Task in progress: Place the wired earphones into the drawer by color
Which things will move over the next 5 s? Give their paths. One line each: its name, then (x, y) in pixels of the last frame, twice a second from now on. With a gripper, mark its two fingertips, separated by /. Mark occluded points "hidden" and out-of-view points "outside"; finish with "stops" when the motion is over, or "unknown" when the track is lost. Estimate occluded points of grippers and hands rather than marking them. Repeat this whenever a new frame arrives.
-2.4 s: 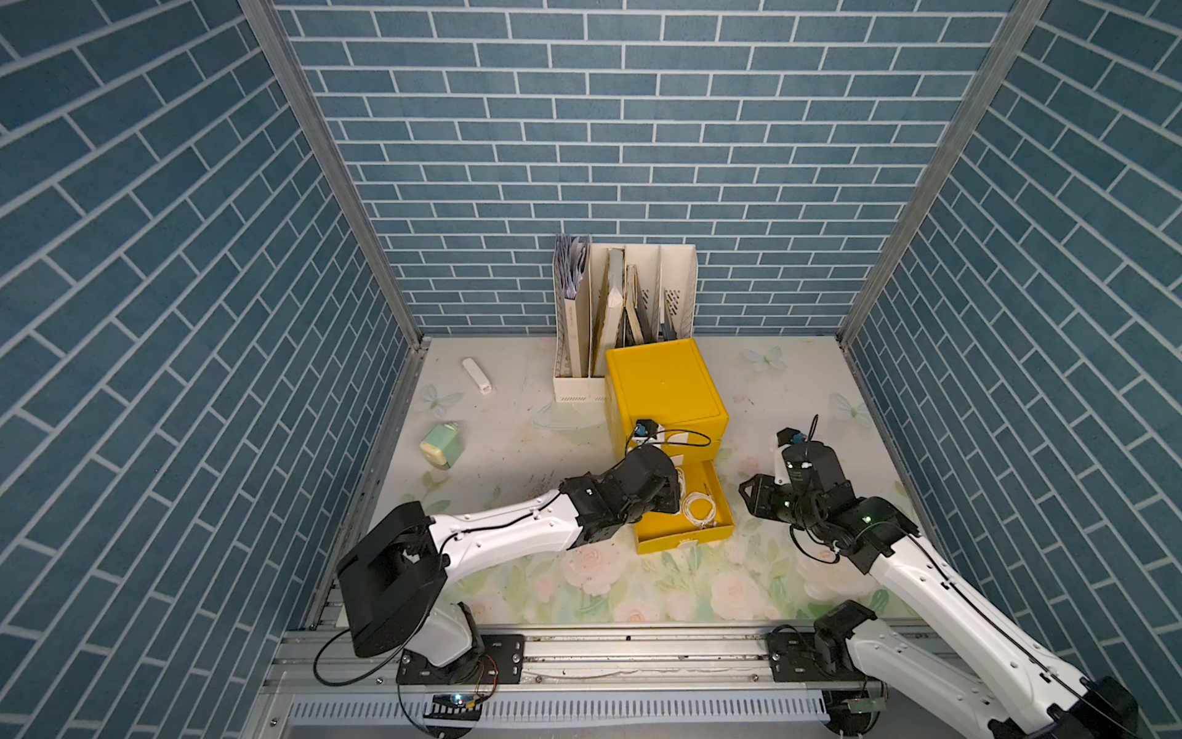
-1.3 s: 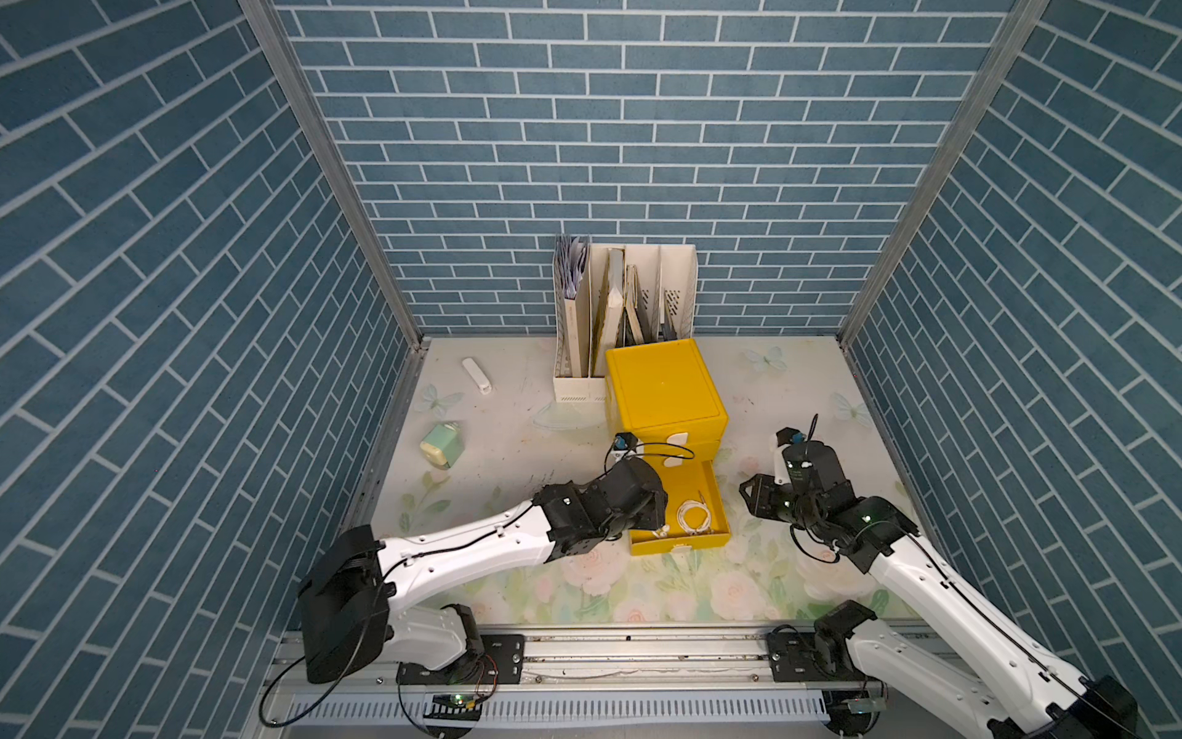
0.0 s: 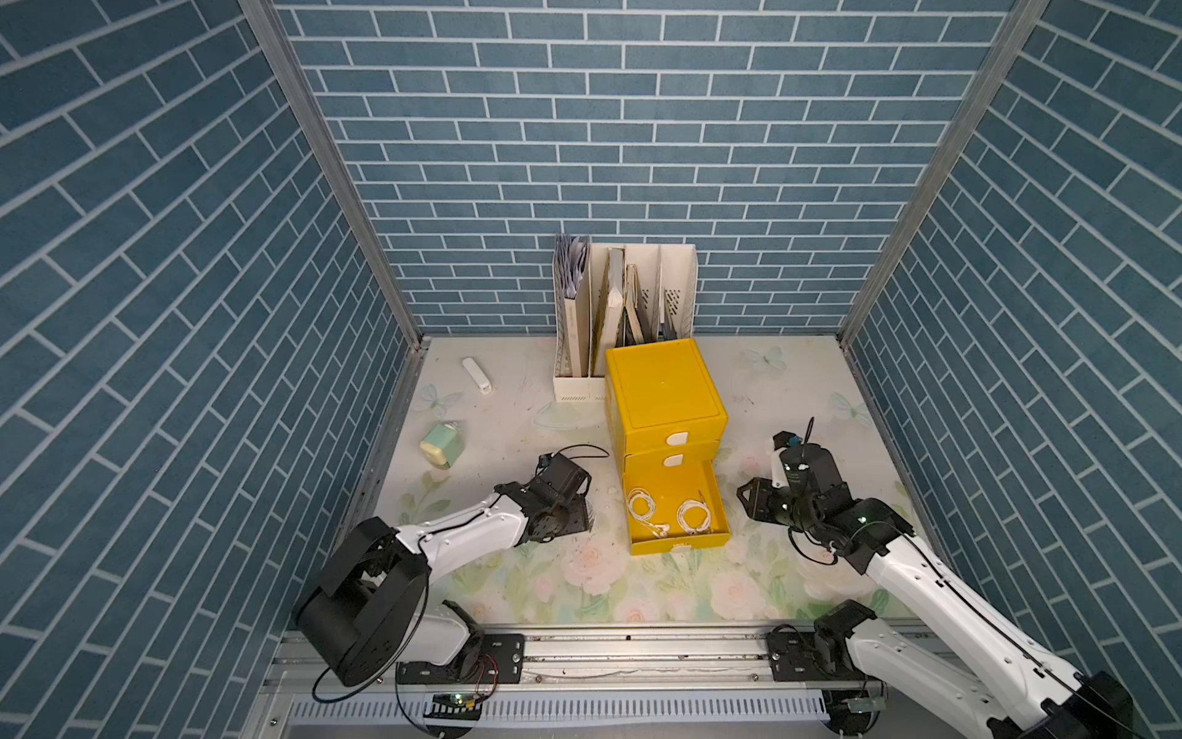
white coiled wired earphones: hidden (576, 521) hidden (626, 506) (652, 512) hidden hidden (645, 517) stops
robot's left gripper: (554, 522)/(583, 516) (561, 517)/(570, 515) (568, 505)/(572, 504) (609, 500)/(611, 501) (644, 502)/(646, 503) (652, 507)/(655, 508) (647, 505)/(658, 508) (647, 483)/(679, 491) (658, 383)/(672, 385) (668, 344)/(679, 345) (671, 360)/(679, 362)
robot's right gripper: (738, 492)/(752, 495) (737, 494)/(751, 497) (737, 494)/(750, 497) (737, 496)/(750, 498) (738, 495)/(751, 498) (739, 499)/(752, 501) (739, 500)/(753, 502) (731, 507)/(743, 509) (730, 535)/(730, 535) (716, 560)/(716, 560) (712, 553)/(712, 553)

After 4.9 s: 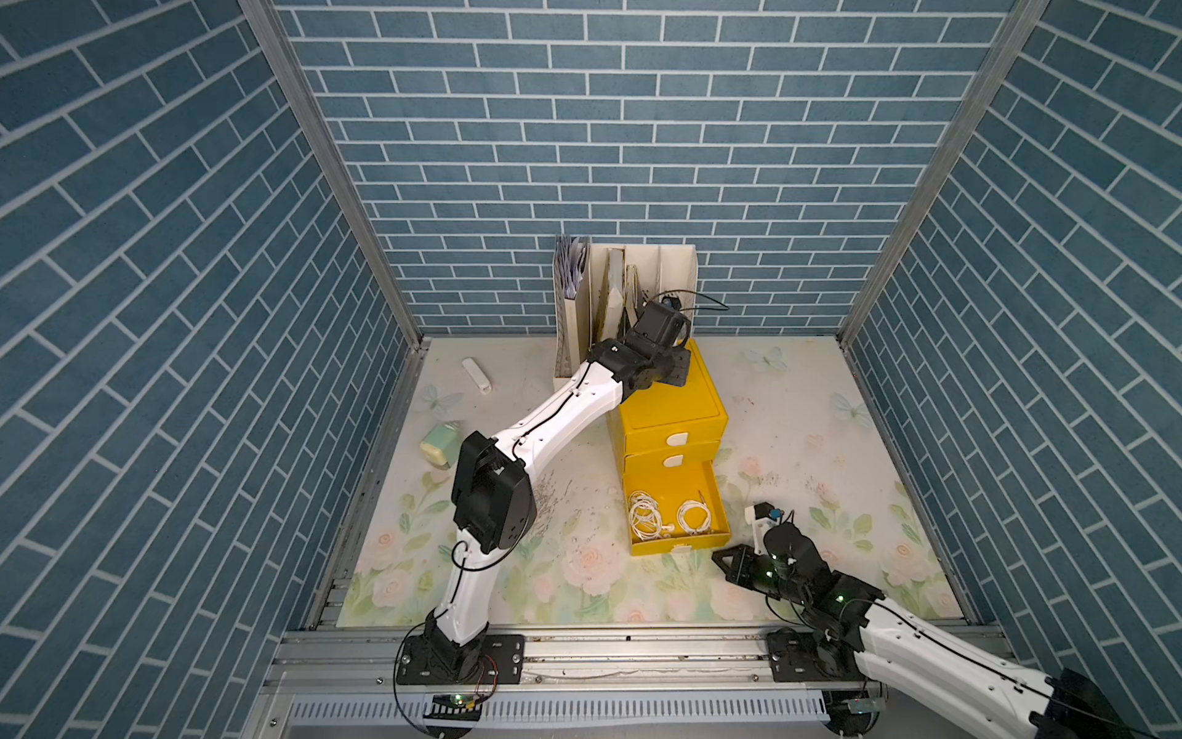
yellow plastic drawer: (676, 510) (674, 497) (668, 475) (665, 465) stops
robot's left gripper: (670, 358)/(680, 360) (671, 364)/(679, 366) (671, 365)/(678, 366) (671, 365)/(678, 367) (671, 365)/(678, 367) (658, 367)/(691, 373) (511, 352)/(567, 347) (431, 462)/(479, 441) (442, 442)/(485, 429) stops
robot's right gripper: (713, 558)/(714, 558) (700, 531)/(701, 531) (681, 488)/(681, 489) (679, 475)/(679, 475) (674, 472)/(674, 472) (680, 472)/(683, 473) (762, 395)/(809, 408) (809, 436)/(857, 453) (799, 441)/(842, 452) (791, 423)/(838, 431) (786, 430)/(834, 436)

